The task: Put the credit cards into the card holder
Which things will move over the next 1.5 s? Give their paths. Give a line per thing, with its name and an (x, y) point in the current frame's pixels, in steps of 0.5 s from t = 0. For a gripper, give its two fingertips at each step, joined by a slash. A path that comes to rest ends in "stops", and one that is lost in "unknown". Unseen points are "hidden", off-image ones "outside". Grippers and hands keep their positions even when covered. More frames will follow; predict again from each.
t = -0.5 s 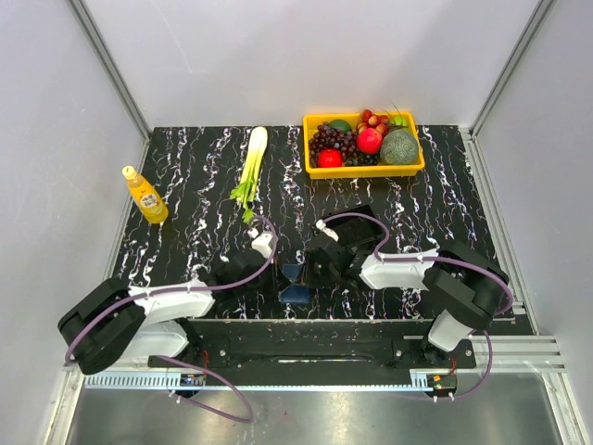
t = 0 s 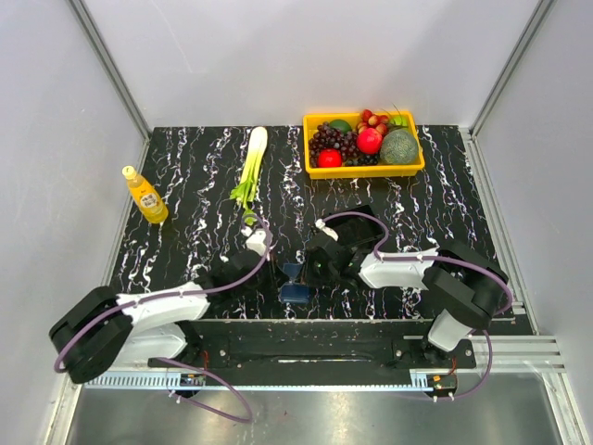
left gripper: (288, 280)/(279, 265) (290, 277)/(282, 266) (289, 278)/(281, 260) (276, 258)/(271, 233)
right gripper: (296, 281)/(303, 283) (297, 279)/(304, 283) (299, 274)/(305, 280) (346, 222)/(351, 240)

